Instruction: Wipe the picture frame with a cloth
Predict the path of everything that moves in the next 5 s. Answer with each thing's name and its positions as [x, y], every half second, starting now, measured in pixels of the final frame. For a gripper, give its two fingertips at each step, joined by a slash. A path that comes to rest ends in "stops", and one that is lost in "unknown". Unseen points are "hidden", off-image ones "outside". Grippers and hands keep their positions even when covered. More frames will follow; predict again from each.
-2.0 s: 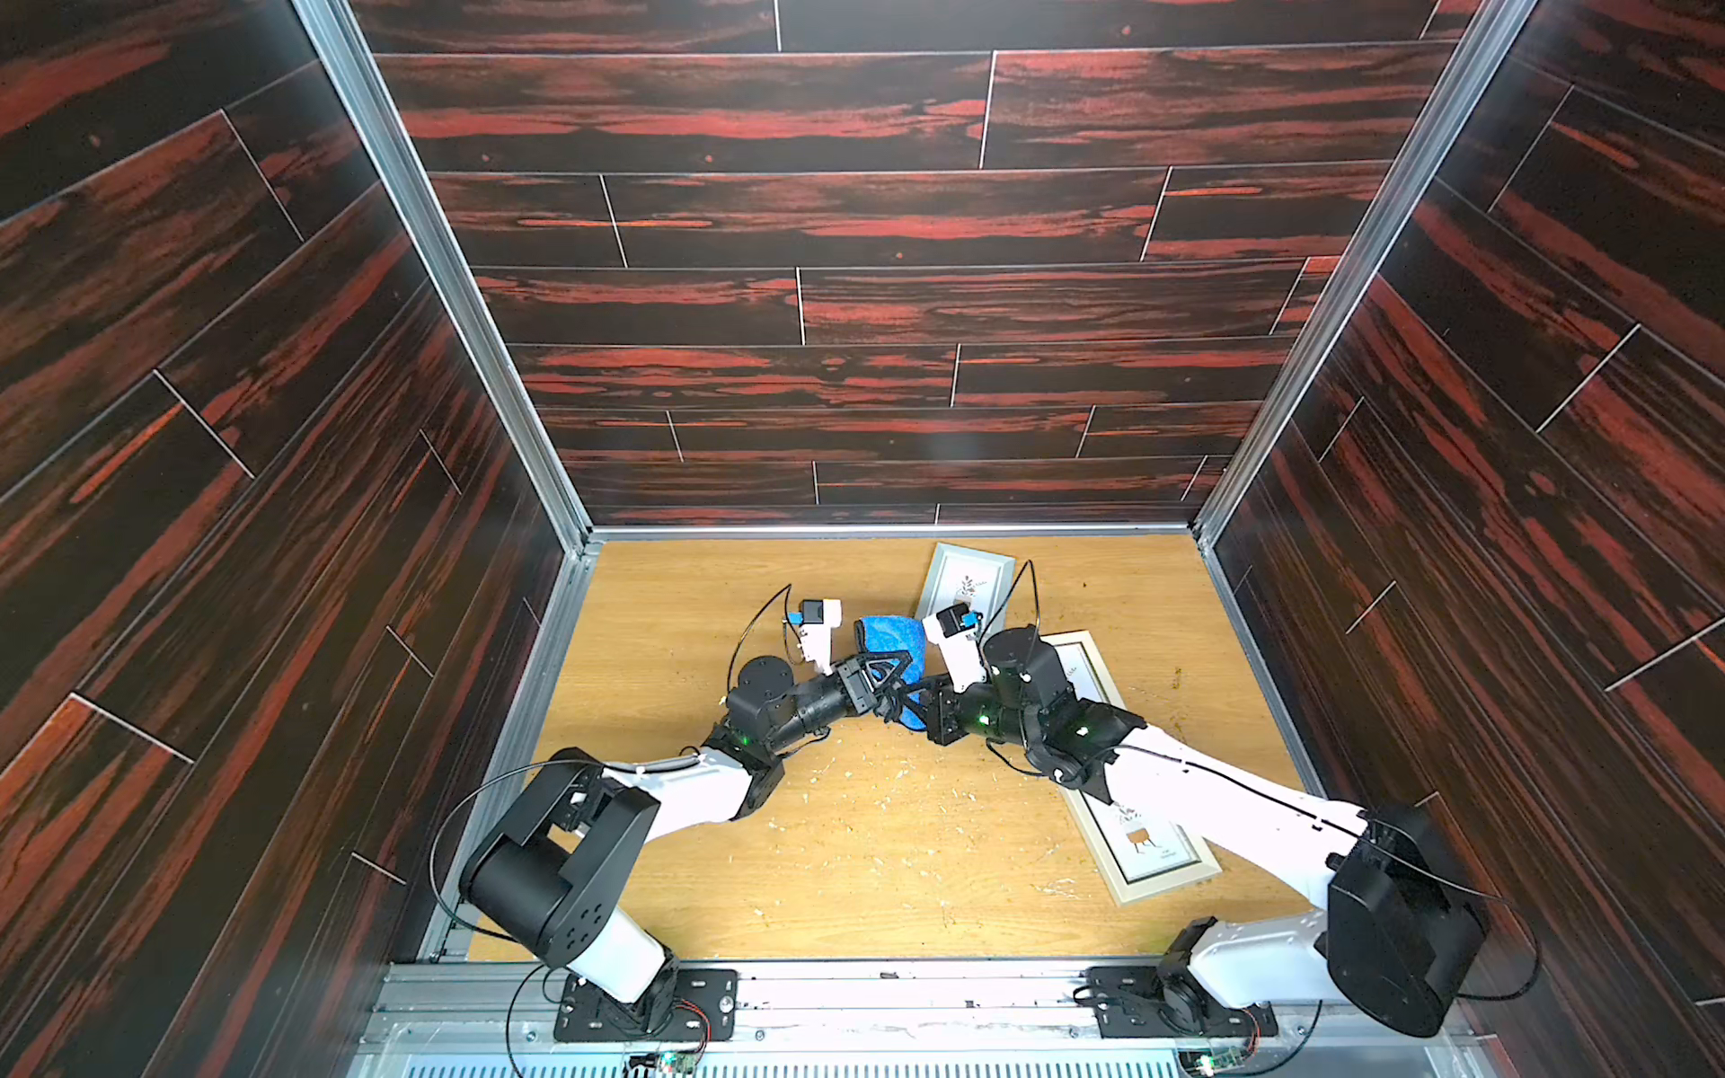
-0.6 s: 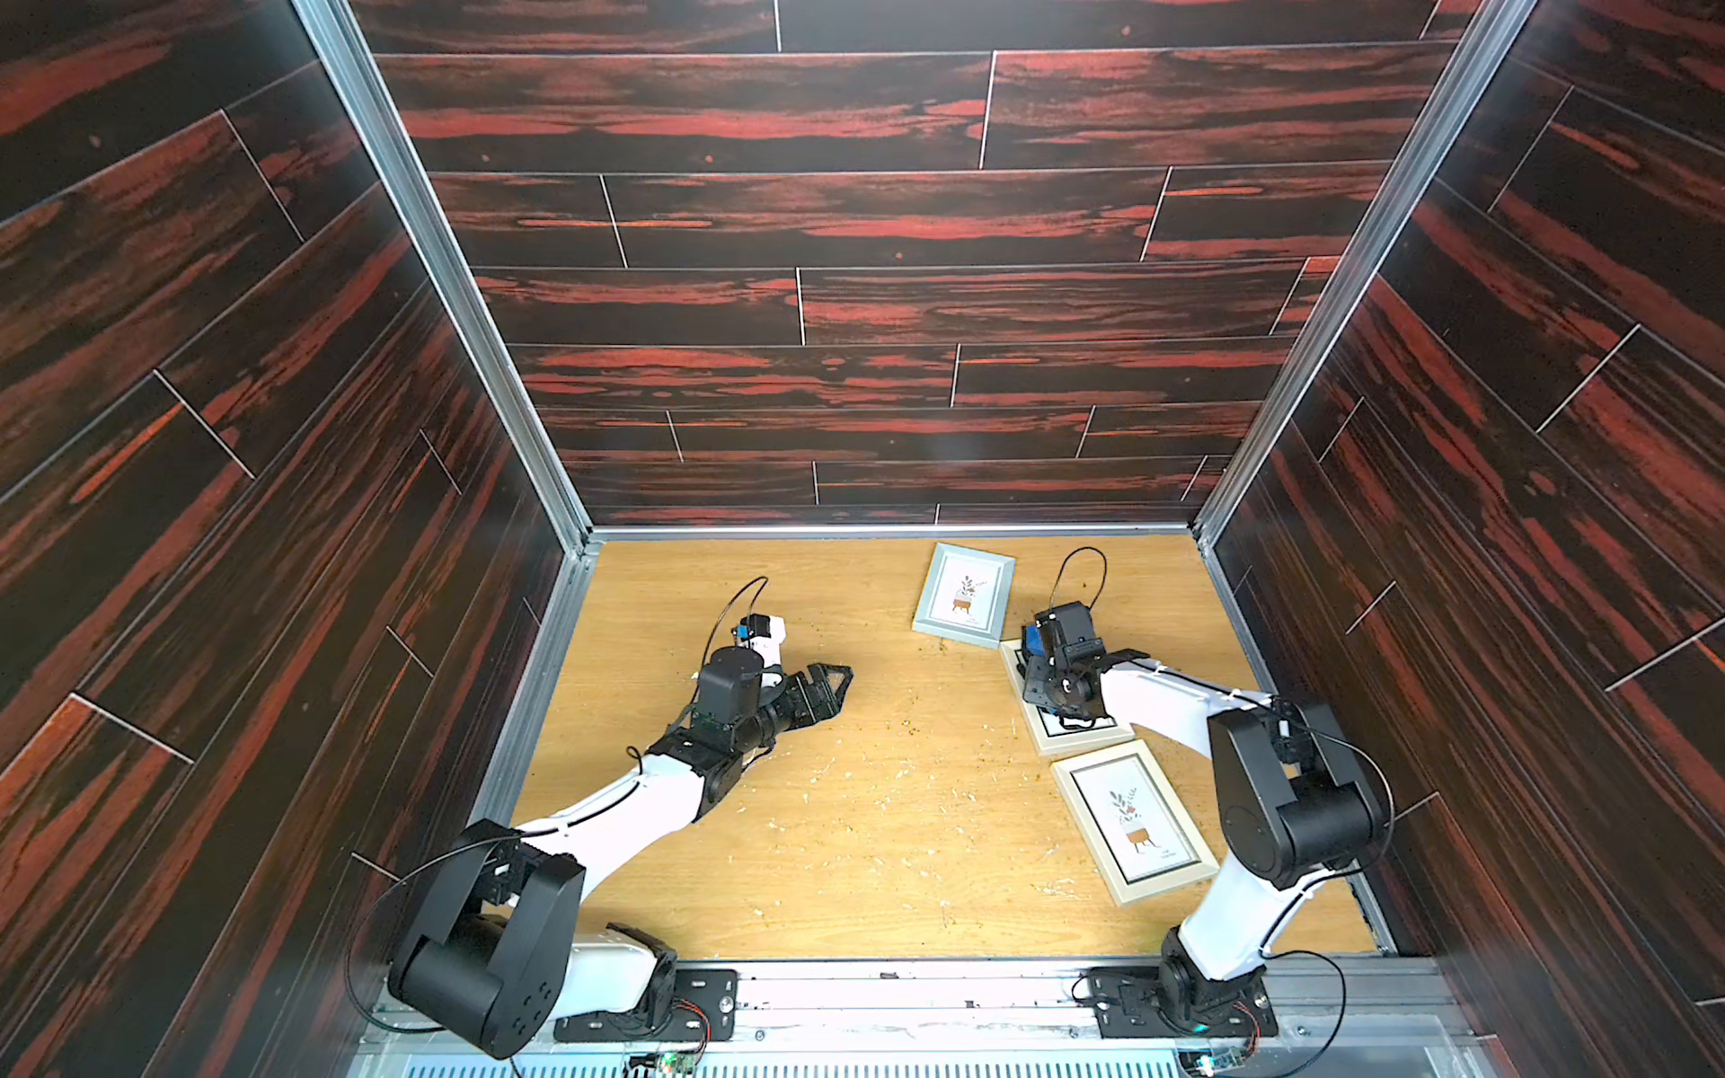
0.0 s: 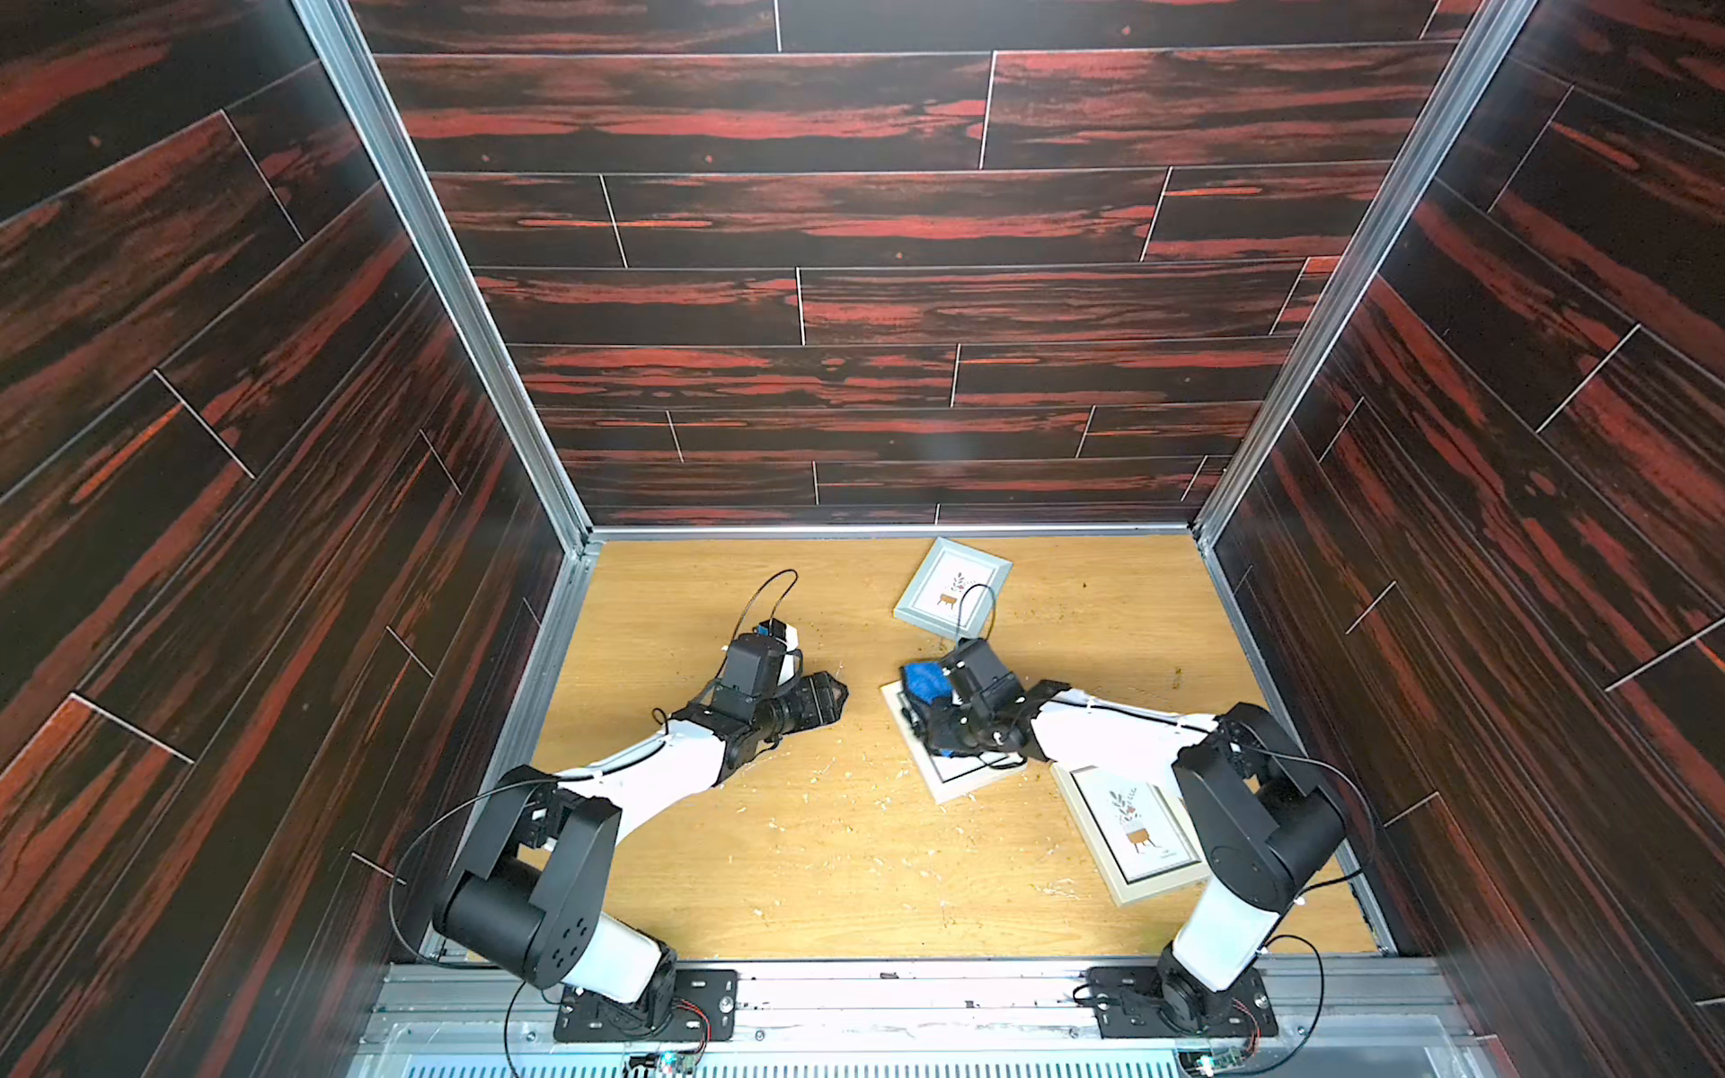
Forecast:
blue cloth: [935, 695] [938, 704] [940, 710] [929, 721] [919, 733] [919, 737] [925, 740] [930, 752] [937, 775] [933, 736] [933, 748]
white picture frame: [952, 736] [933, 749] [930, 749] [921, 748] stops
robot's left gripper: [811, 701]/[847, 692] [864, 743]/[893, 741] [875, 745]/[898, 742] [871, 726]/[883, 724] [852, 738]/[872, 736] stops
robot's right gripper: [935, 730]/[937, 730] [948, 720]/[950, 720] [966, 732]/[969, 731] [930, 764]/[932, 763] [922, 762]/[929, 760] [910, 753]/[938, 747] [907, 716]/[942, 709] [918, 738]/[938, 734] [936, 766]/[939, 766] [929, 723]/[932, 723] [930, 745]/[932, 745]

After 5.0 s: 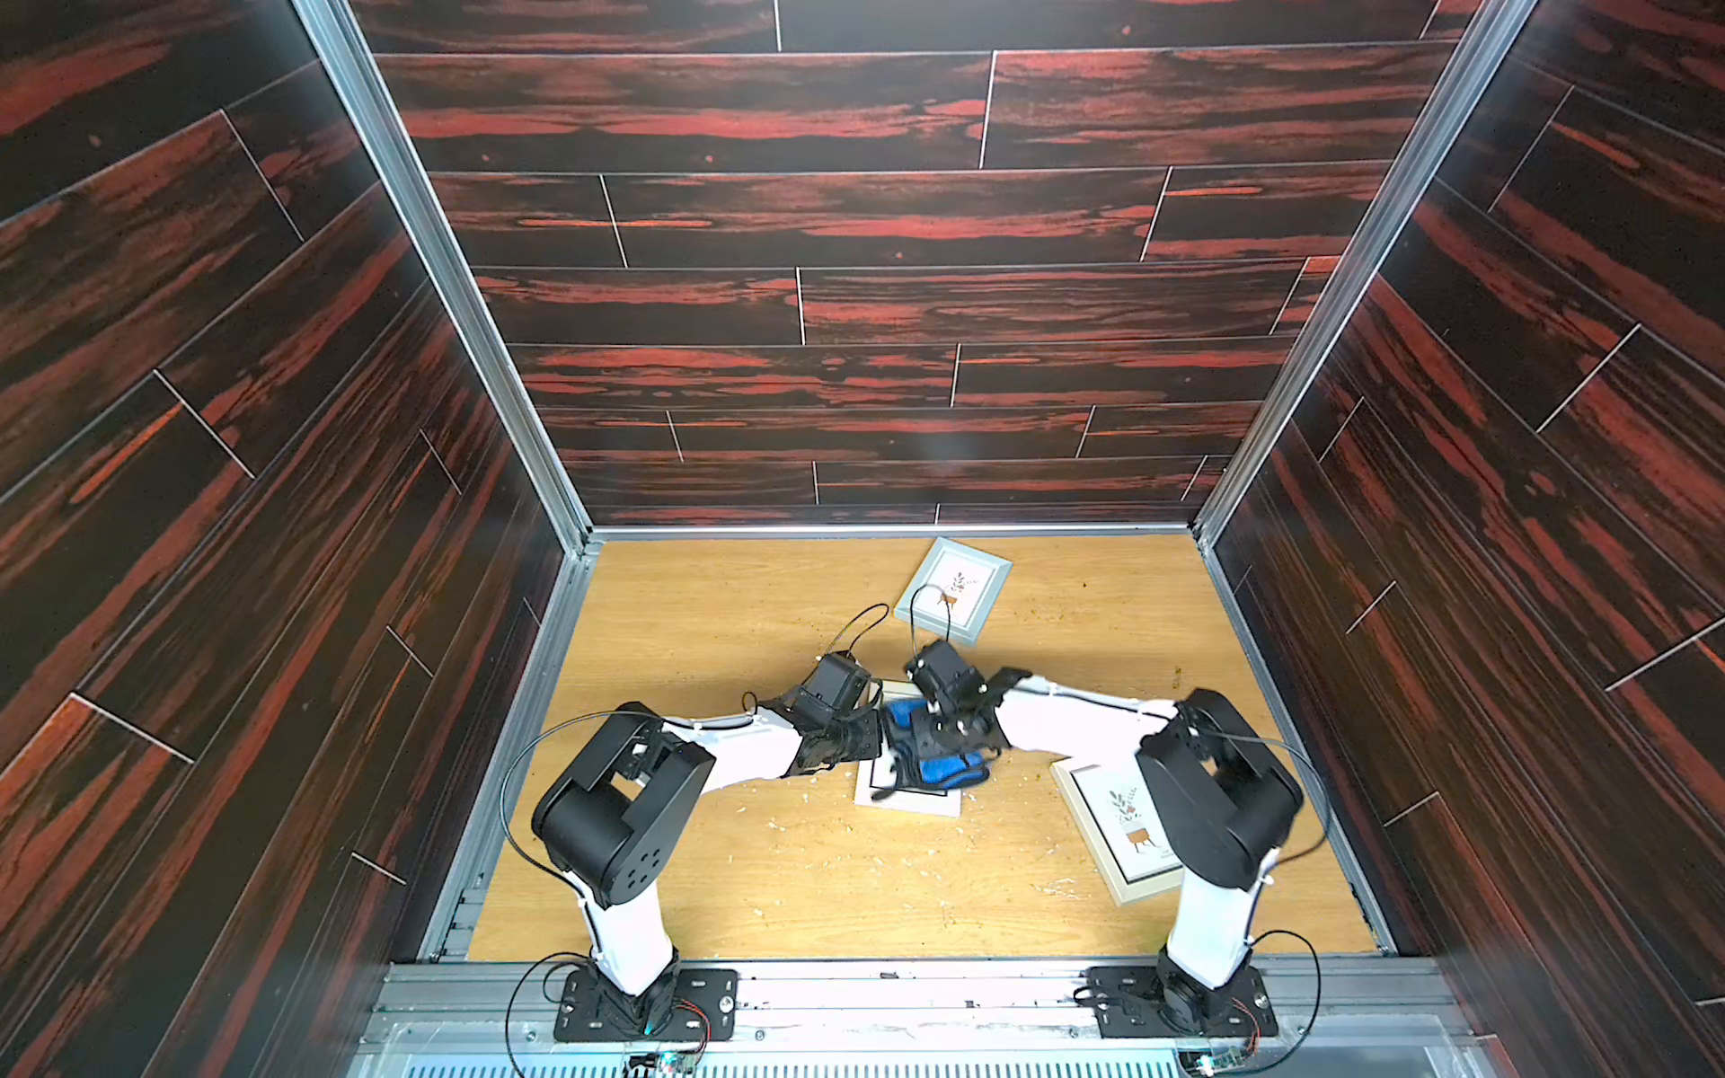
blue cloth: [933, 749] [935, 768] [934, 745] [933, 722] [933, 709] [932, 708] [930, 705] [930, 703] [930, 702] [936, 707] [937, 720]
robot's right gripper: [930, 736]/[933, 736] [933, 762]/[936, 761] [937, 718]/[939, 718] [917, 701]/[920, 700] [906, 699]/[909, 698] [913, 696]/[916, 696] [914, 694]/[917, 694] [923, 689]/[926, 688] [928, 679]/[931, 678] [939, 690]/[942, 690] [953, 729]/[955, 729]

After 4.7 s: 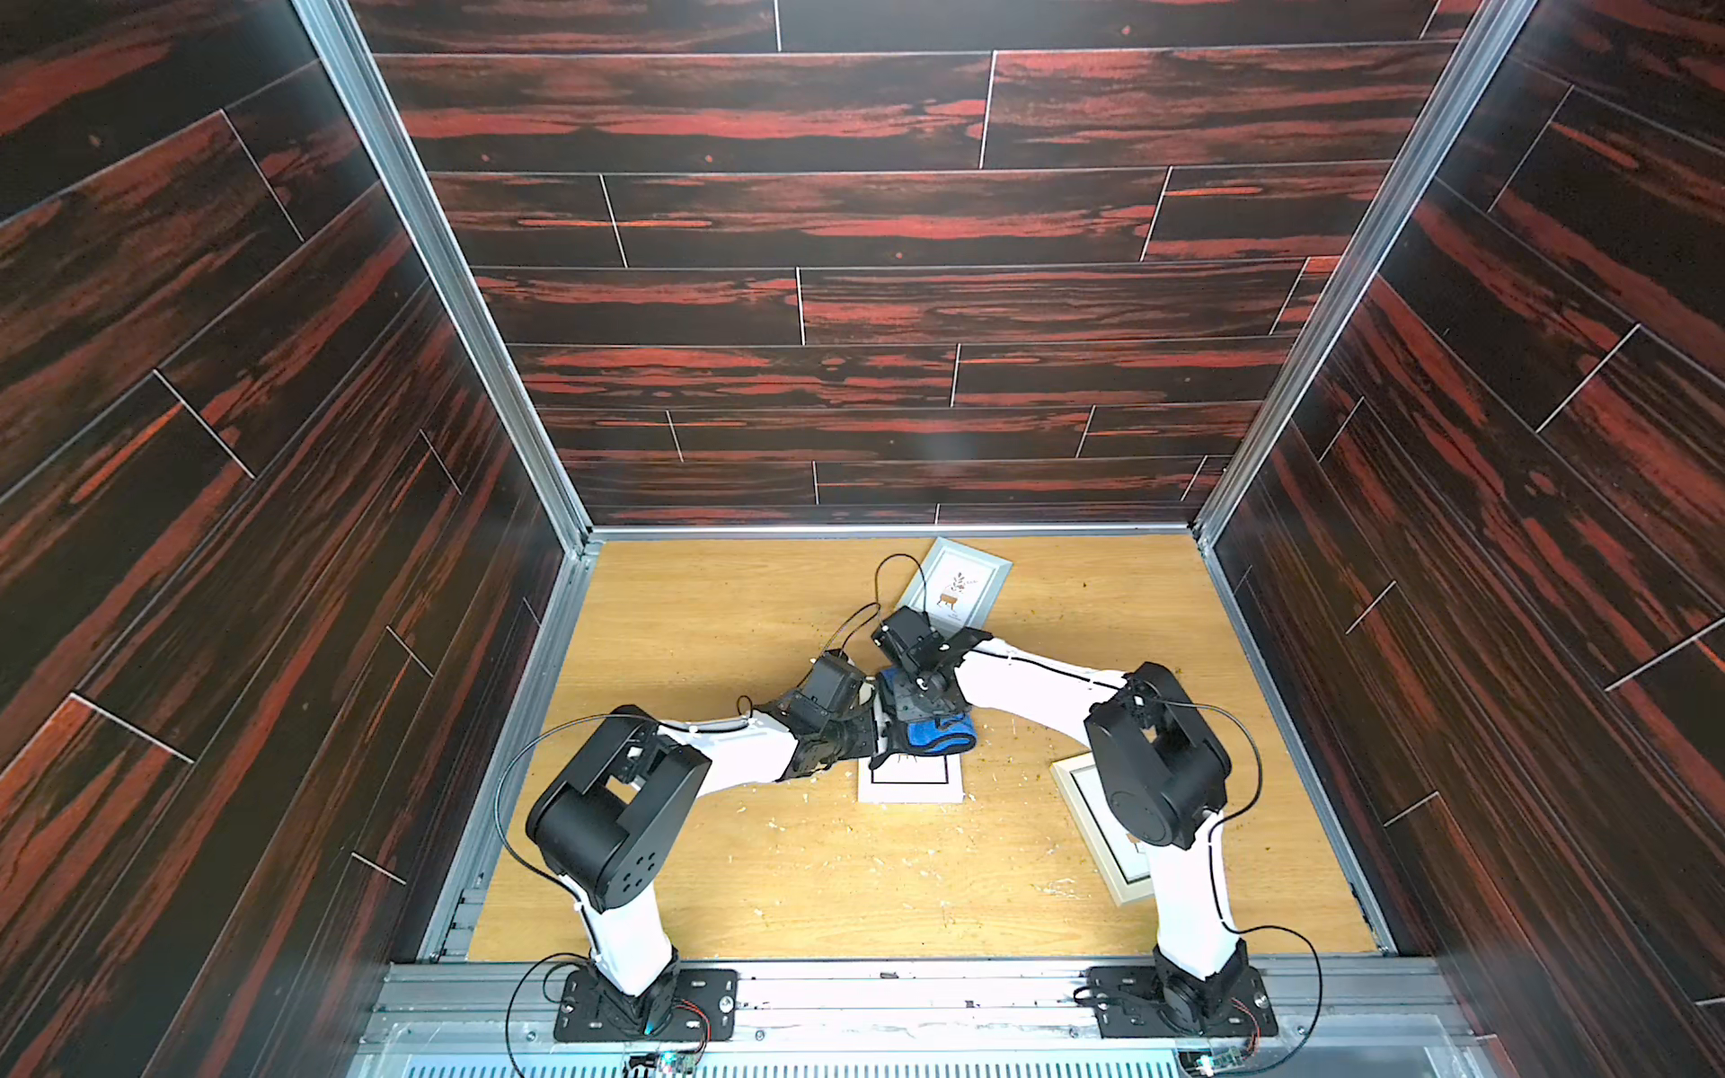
blue cloth: [927, 717] [947, 722] [954, 738] [954, 747] [955, 751] [944, 767] [935, 774] [919, 779] [913, 779] [924, 774] [939, 766]
robot's right gripper: [926, 702]/[929, 702] [954, 738]/[956, 737] [953, 754]/[955, 754] [948, 700]/[951, 699] [941, 756]/[943, 755] stops

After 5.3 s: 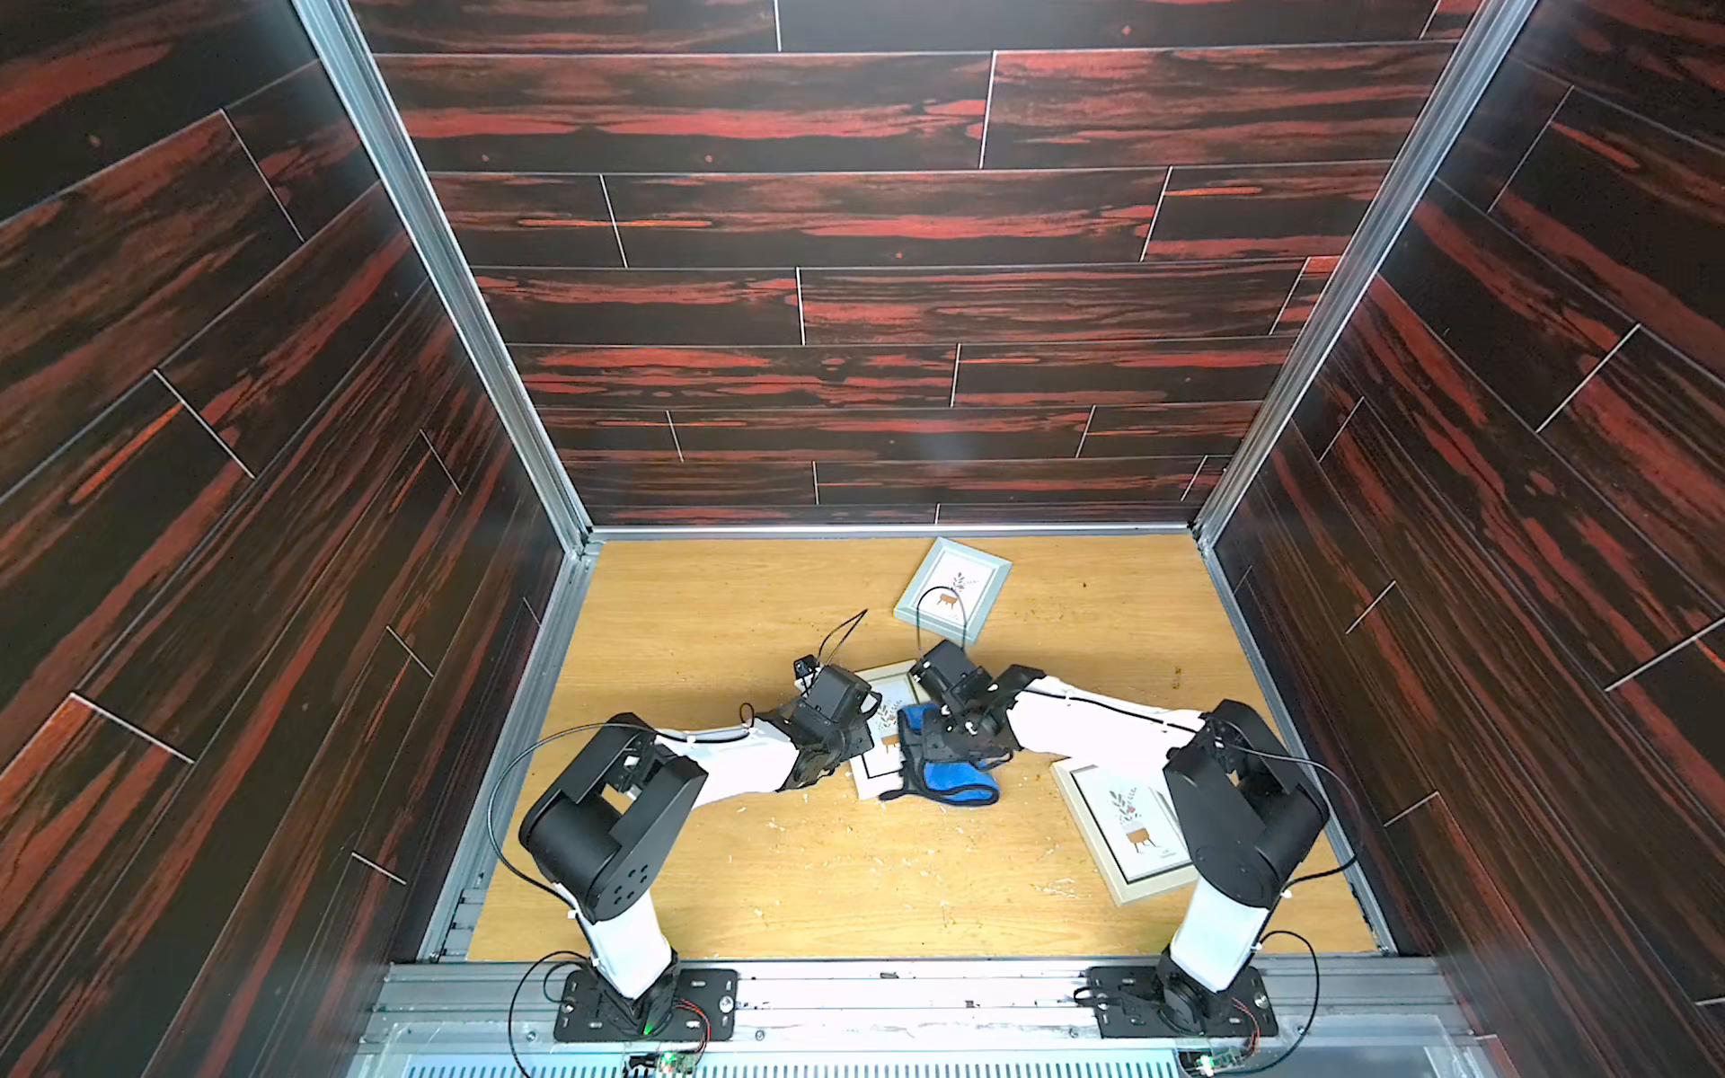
blue cloth: [946, 760] [952, 755] [923, 743] [930, 705] [935, 703] [940, 719] [917, 705] [922, 703] [919, 709] [916, 755] [916, 752]
robot's right gripper: [941, 747]/[944, 747] [947, 741]/[950, 741] [946, 729]/[949, 729] [938, 726]/[941, 726] [933, 690]/[936, 690] [933, 692]/[936, 692] [919, 698]/[922, 698] [922, 694]/[925, 694] [918, 697]/[921, 697] [912, 742]/[915, 742] [912, 742]/[914, 742]

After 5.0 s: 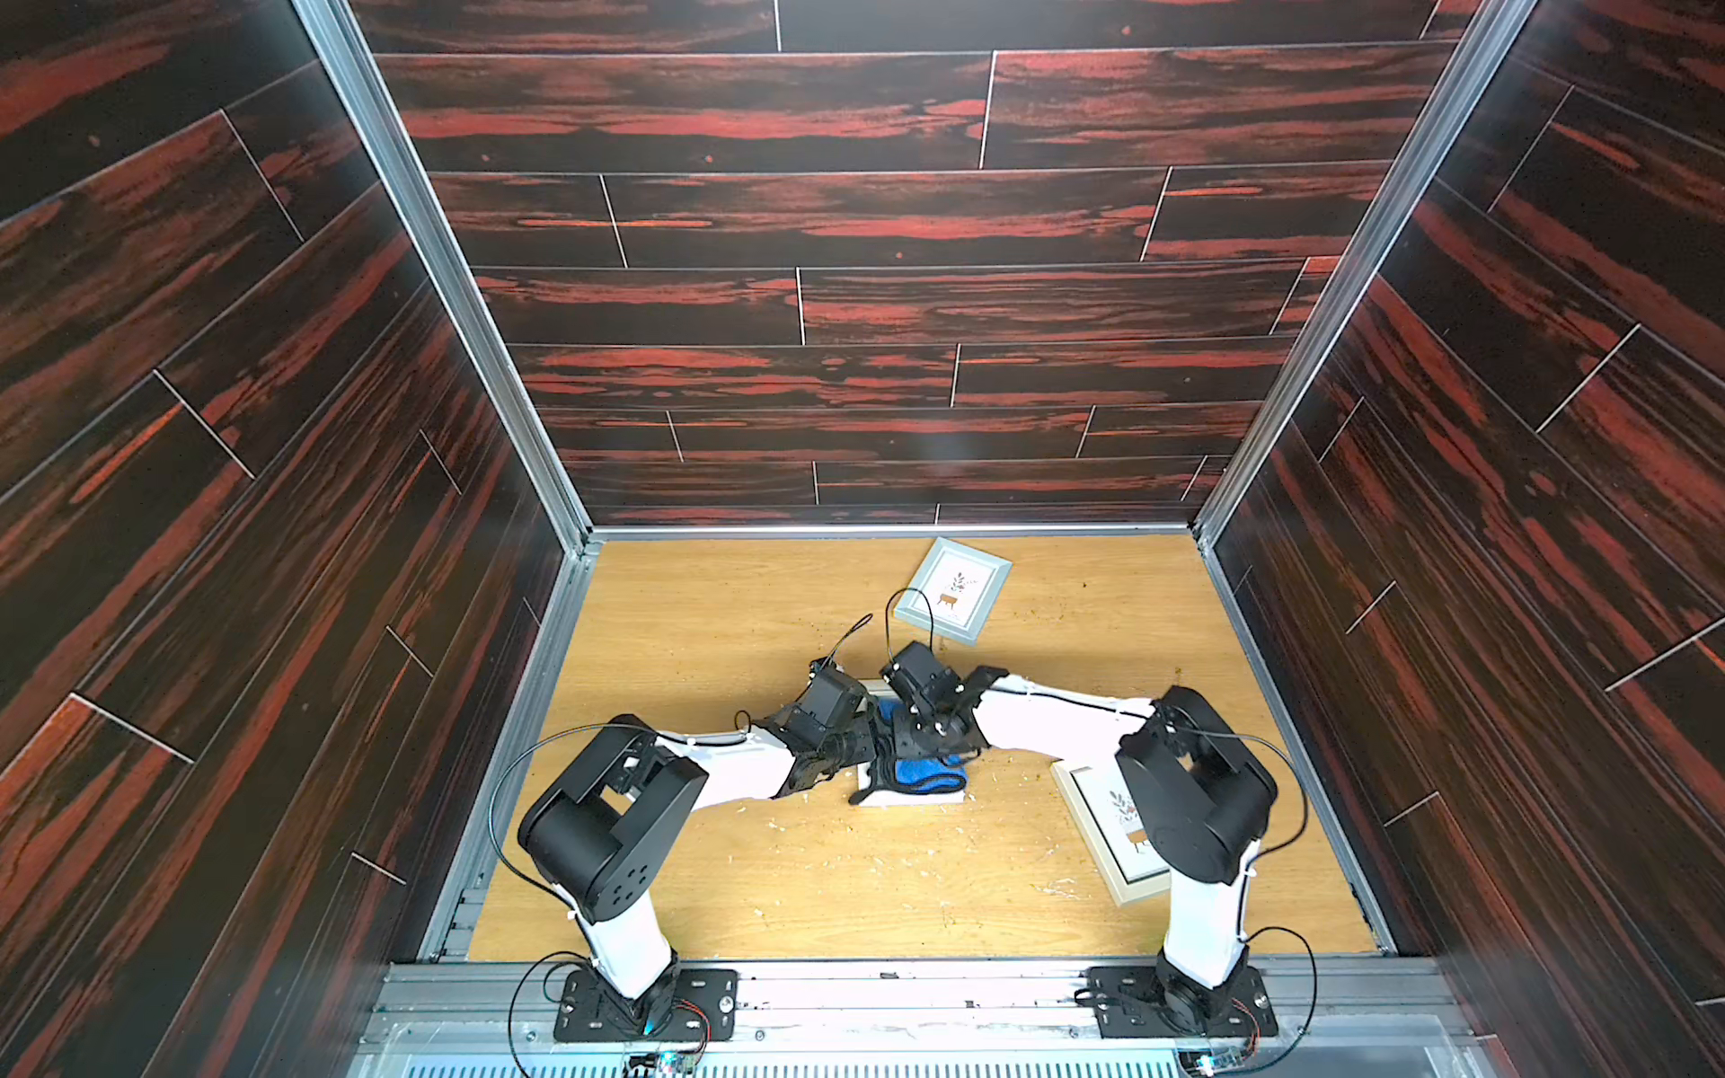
robot's right gripper: [912, 742]/[914, 742] [926, 709]/[929, 709] [905, 714]/[908, 713] [929, 745]/[931, 744] [931, 709]/[933, 709] [936, 716]/[939, 716] [941, 751]/[943, 750] [925, 747]/[927, 747] [914, 723]/[917, 723] [918, 731]/[920, 731] [927, 763]/[930, 762]

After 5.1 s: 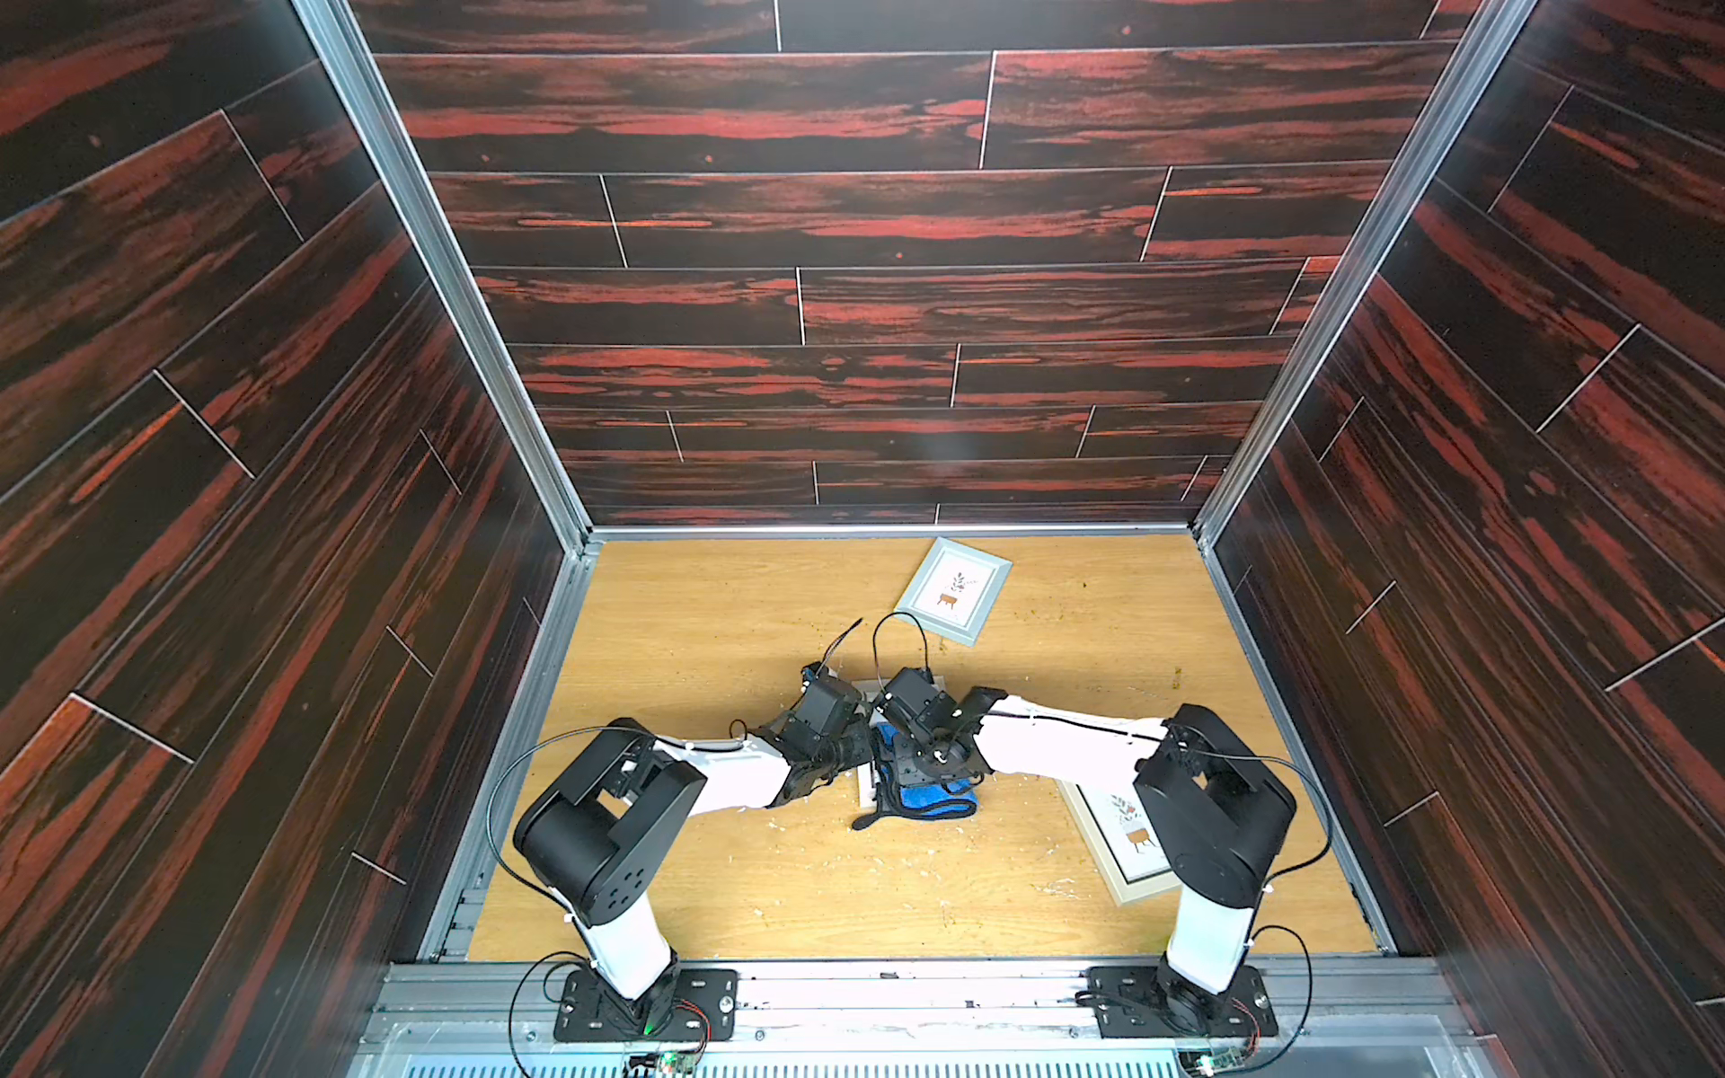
blue cloth: [922, 773] [930, 782] [929, 775] [943, 765] [940, 754] [936, 742] [931, 725] [927, 719] [924, 716] [931, 726] [946, 744]
robot's right gripper: [918, 766]/[921, 766] [926, 773]/[928, 773] [954, 765]/[956, 765] [949, 750]/[952, 750] [936, 715]/[939, 716] [933, 703]/[935, 703] [933, 721]/[936, 721] [924, 735]/[926, 735] [898, 696]/[900, 696] [913, 718]/[916, 717] [964, 737]/[967, 737]

